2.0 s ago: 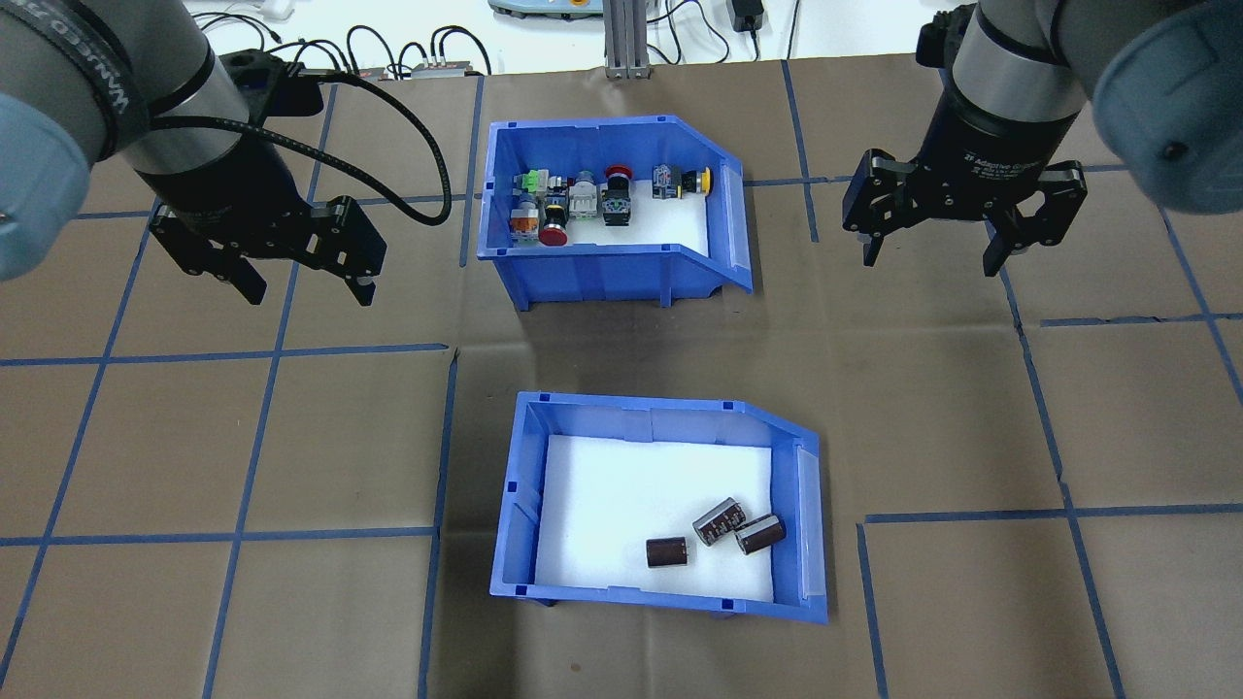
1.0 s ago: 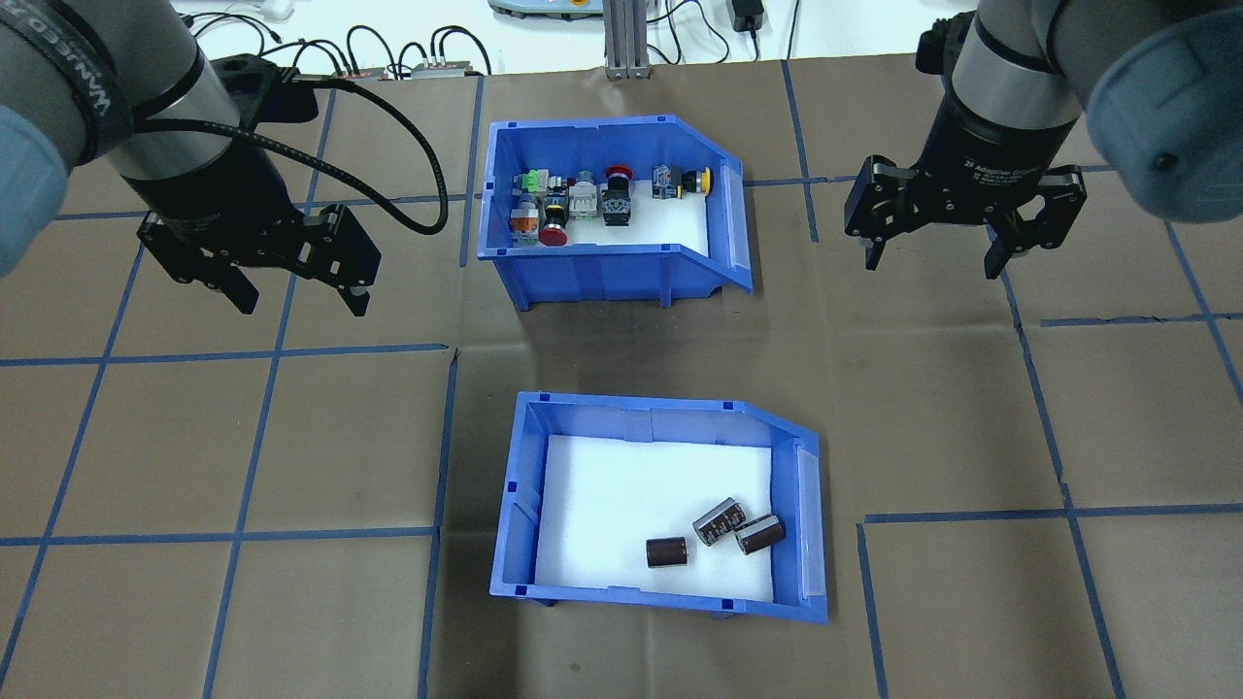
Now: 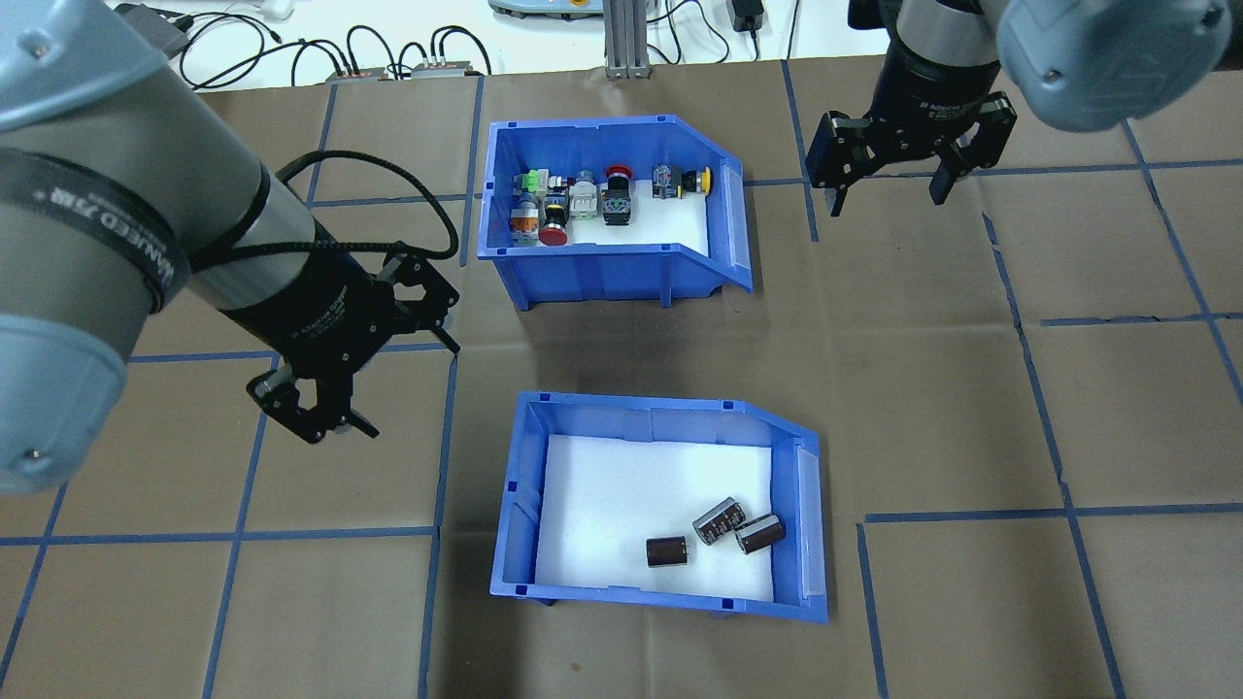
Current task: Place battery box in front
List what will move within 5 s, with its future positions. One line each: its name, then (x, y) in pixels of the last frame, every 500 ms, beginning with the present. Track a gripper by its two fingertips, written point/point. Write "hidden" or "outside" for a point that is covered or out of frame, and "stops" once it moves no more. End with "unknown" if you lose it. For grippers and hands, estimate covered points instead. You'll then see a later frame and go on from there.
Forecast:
blue bin with push buttons: (614, 210) (614, 210) (614, 210) (614, 210) (614, 210) (614, 210) (615, 213) (627, 206) (673, 168) (806, 116) (948, 101)
blue bin with dark batteries: (660, 505) (660, 505) (660, 505) (660, 505) (660, 505) (660, 505) (661, 496) (665, 478) (672, 464) (668, 453) (607, 382)
robot's left gripper: (371, 426)/(447, 351) (422, 512)/(455, 412) (493, 582)/(519, 477) (550, 632)/(568, 529) (604, 640)/(612, 543) (624, 611)/(628, 565) (629, 591)/(629, 590) (643, 572)/(643, 572) (645, 564)/(645, 564) (632, 548)/(632, 548) (571, 474)/(571, 474)
robot's right gripper: (835, 208)/(931, 197) (779, 196)/(849, 154) (686, 203)/(724, 142) (600, 225)/(612, 158) (572, 269)/(576, 206) (578, 296)/(579, 247) (582, 280)/(582, 268) (588, 264)/(588, 261) (637, 214)/(637, 212) (776, 158)/(776, 156) (934, 138)/(934, 136)

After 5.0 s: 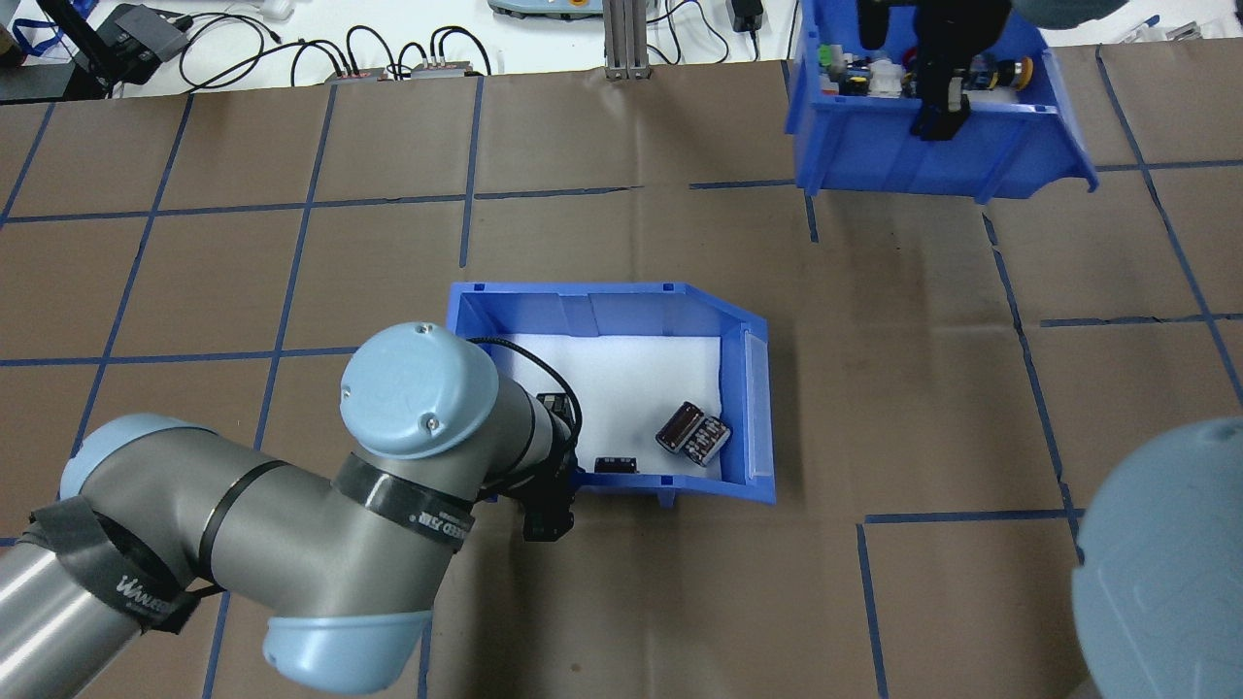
blue bin with push buttons: (938, 97) (1026, 142) (1030, 202) (1025, 245) (1024, 250) (1017, 275) (1000, 328) (952, 361) (879, 400) (813, 427) (750, 444)
blue bin with dark batteries: (608, 392) (606, 290) (634, 206) (650, 185) (649, 197) stops
robot's left gripper: (574, 483)/(574, 483) (568, 368)/(568, 368) (609, 266)/(609, 265) (628, 250)/(628, 246) (630, 274)/(629, 230) (628, 270)/(630, 207) (602, 234)/(619, 165) (480, 210)/(551, 155) (352, 191)/(455, 173) (320, 269)/(426, 275) (289, 294)/(399, 299)
robot's right gripper: (921, 136)/(921, 133) (1026, 192)/(1025, 190) (1028, 272)/(1027, 268) (1041, 316)/(1040, 312) (1045, 322)/(1043, 319) (1041, 353)/(1039, 349) (1024, 417)/(1023, 412) (958, 454)/(957, 450) (864, 496)/(864, 491) (796, 528)/(795, 523) (723, 539)/(723, 534)

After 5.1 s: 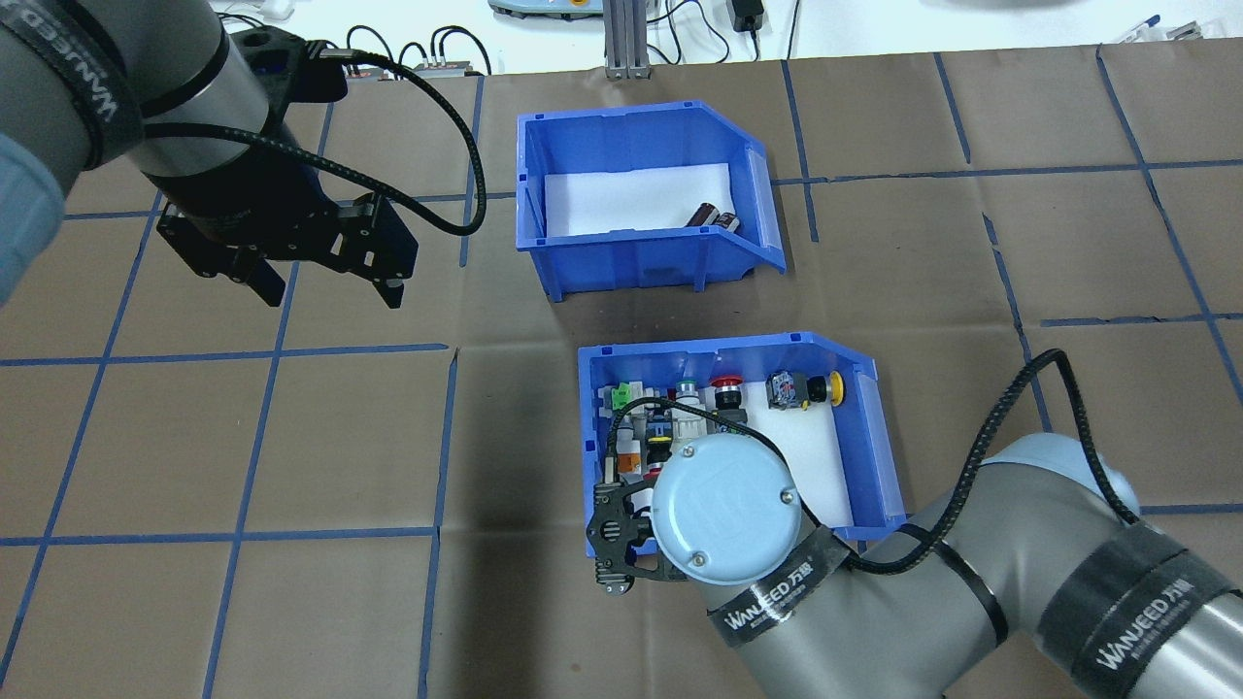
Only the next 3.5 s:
robot's right gripper: (713, 542)/(713, 537) (694, 553)/(694, 543) (690, 601)/(689, 508) (679, 570)/(680, 476) (733, 481)/(760, 388) (822, 374)/(893, 305) (854, 278)/(958, 252) (855, 236)/(959, 226)

